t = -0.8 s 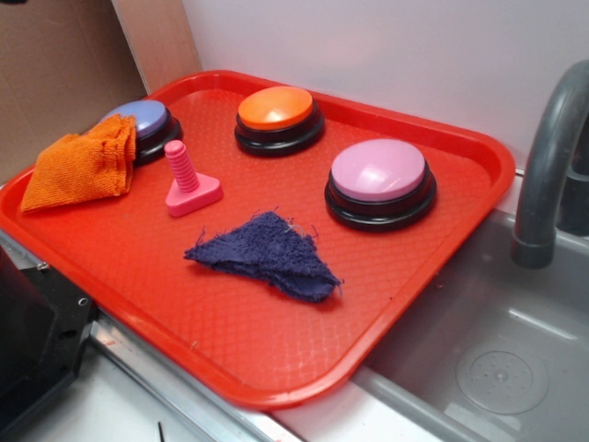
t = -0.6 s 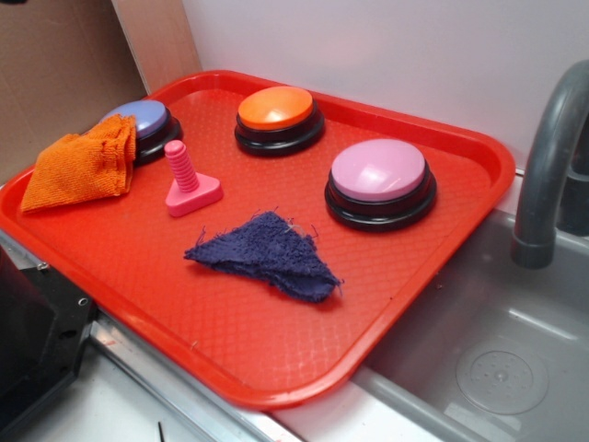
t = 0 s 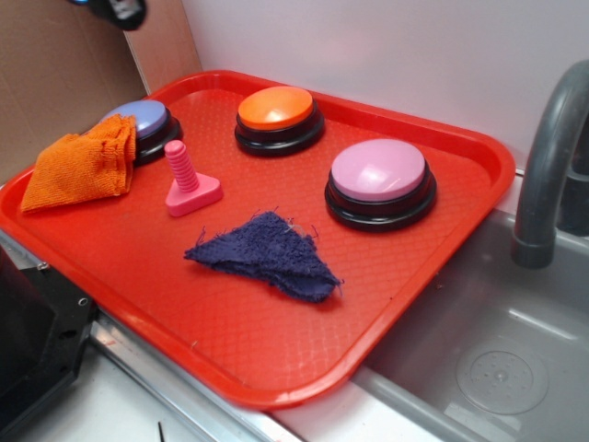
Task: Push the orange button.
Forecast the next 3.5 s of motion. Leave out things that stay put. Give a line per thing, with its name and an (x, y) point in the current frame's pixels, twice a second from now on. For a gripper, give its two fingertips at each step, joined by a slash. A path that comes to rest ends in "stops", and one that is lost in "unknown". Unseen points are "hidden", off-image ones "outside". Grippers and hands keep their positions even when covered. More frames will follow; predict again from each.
robot's right gripper: (99, 9)/(139, 27) (205, 59)/(244, 76) (242, 99)/(281, 120) (242, 106)/(280, 127) (241, 106)/(278, 129) (229, 87)/(264, 112) (213, 73)/(250, 97) (198, 55)/(238, 78)

